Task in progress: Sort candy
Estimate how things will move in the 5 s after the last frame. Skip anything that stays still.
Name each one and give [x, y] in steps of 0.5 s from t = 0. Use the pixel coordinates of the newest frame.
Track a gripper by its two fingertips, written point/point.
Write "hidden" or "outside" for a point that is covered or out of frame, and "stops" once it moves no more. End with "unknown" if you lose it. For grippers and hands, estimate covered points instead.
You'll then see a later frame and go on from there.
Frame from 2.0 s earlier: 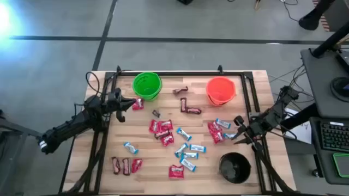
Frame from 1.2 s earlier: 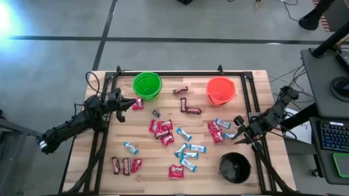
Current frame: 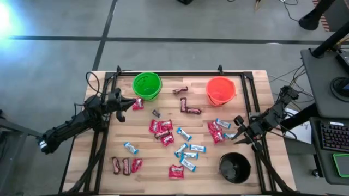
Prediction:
robot's left gripper: [137, 101]/[137, 101] [137, 101]/[137, 101] [137, 101]/[137, 101] [137, 101]/[137, 101] [137, 101]/[137, 101] [136, 100]/[137, 100] [135, 94]/[135, 94] [134, 93]/[134, 93] [134, 93]/[134, 93] [133, 90]/[133, 90] [134, 90]/[134, 90]
robot's right gripper: [232, 145]/[230, 142] [232, 145]/[230, 142] [231, 143]/[229, 140] [231, 143]/[229, 140] [231, 143]/[229, 140] [229, 141]/[228, 138] [230, 140]/[228, 138] [229, 138]/[227, 135] [227, 132]/[226, 130] [226, 129]/[226, 127] [227, 125]/[227, 122]

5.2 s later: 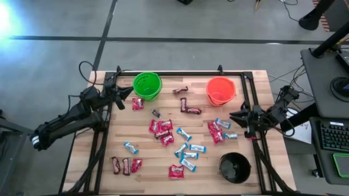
robot's left gripper: [134, 88]/[135, 88] [138, 81]/[139, 83] [141, 79]/[142, 82] [138, 79]/[138, 82] [141, 89]/[141, 92] [143, 94]/[143, 97] [145, 100]/[145, 103] [148, 104]/[148, 107] [151, 103]/[151, 105] [144, 101]/[144, 105] [134, 112]/[133, 118]
robot's right gripper: [228, 118]/[228, 115] [229, 115]/[229, 112] [227, 113]/[228, 107] [220, 105]/[223, 99] [204, 103]/[209, 97] [195, 103]/[200, 97] [194, 103]/[200, 97] [194, 103]/[200, 96] [195, 103]/[200, 97] stops

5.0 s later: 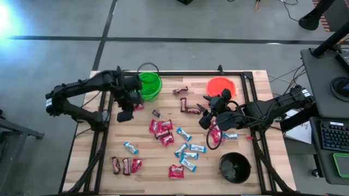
robot's left gripper: [134, 112]/[133, 118] [132, 131]/[130, 138] [128, 136]/[126, 143] [133, 139]/[130, 146] [133, 143]/[130, 150] [130, 145]/[128, 151] [130, 145]/[128, 151] [130, 144]/[128, 150] [130, 144]/[128, 150] [131, 144]/[130, 147] [131, 147]/[131, 147]

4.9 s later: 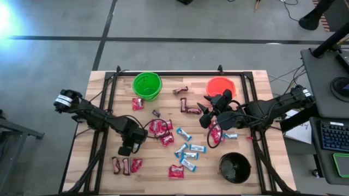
blue and white candy bar: [133, 148] [136, 143] [146, 121] [150, 104] [150, 97] [150, 89] [151, 84] hidden [149, 93] stops
robot's left gripper: [131, 146]/[131, 147] [136, 142]/[136, 142] [145, 124]/[145, 124] [146, 103]/[146, 103] [145, 88]/[145, 88] [146, 87]/[146, 87] [148, 78]/[149, 82] [148, 83]/[149, 88] [151, 92]/[150, 96] [150, 95]/[150, 100] [150, 95]/[150, 100]
robot's right gripper: [198, 103]/[203, 97] [198, 103]/[203, 97] [198, 105]/[203, 98] [198, 105]/[203, 98] [198, 105]/[203, 98] [198, 105]/[203, 98] [198, 105]/[203, 98] [198, 105]/[203, 98] [194, 111]/[198, 104] [188, 113]/[193, 107] [187, 113]/[191, 106]

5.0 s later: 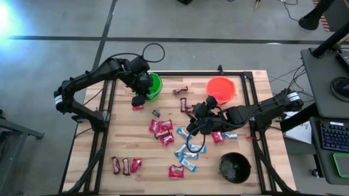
robot's left gripper: [150, 95]/[150, 100] [150, 95]/[150, 100] [150, 95]/[150, 100] [148, 95]/[148, 100] [148, 100]/[148, 100] [147, 102]/[147, 102] [147, 101]/[147, 103] [142, 105]/[142, 107] stops
robot's right gripper: [187, 113]/[191, 106] [185, 120]/[189, 113] [184, 119]/[185, 117] [181, 124]/[181, 124] [179, 125]/[179, 125] [179, 125]/[179, 124] [178, 127]/[178, 125] [169, 135]/[170, 127] [168, 140]/[169, 133] stops

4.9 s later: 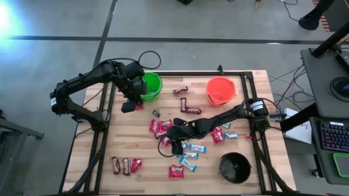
pink candy packet: [167, 139] [167, 139] [167, 139] [167, 139] [168, 139] [168, 139] [169, 138] [172, 123] [181, 106] [194, 93] [208, 86]
robot's right gripper: [168, 142]/[168, 135] [169, 141]/[170, 135] [169, 142]/[170, 135] [167, 142]/[168, 136] [168, 141]/[169, 137] [169, 142]/[169, 142] [169, 140]/[169, 140] [173, 125]/[173, 125] [184, 106]/[184, 106] [195, 92]/[195, 92] [207, 85]/[207, 85]

